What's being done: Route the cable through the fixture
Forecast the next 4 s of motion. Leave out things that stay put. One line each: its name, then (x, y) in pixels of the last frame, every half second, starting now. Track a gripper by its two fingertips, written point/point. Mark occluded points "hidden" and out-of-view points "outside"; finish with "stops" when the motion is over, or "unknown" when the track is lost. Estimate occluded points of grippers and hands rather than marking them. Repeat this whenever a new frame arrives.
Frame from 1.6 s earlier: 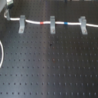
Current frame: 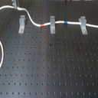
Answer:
white cable: (34, 24) (34, 23) (34, 22) (33, 21) (33, 20) (33, 22) (33, 27) (32, 28) (32, 28)
robot gripper: (16, 9)/(17, 8) (17, 12)/(19, 11) (18, 16)/(20, 15) (18, 18)/(20, 18) (19, 19)/(20, 18) (19, 19)/(21, 18) (19, 19)/(21, 18) (18, 18)/(19, 17) (18, 18)/(19, 17)

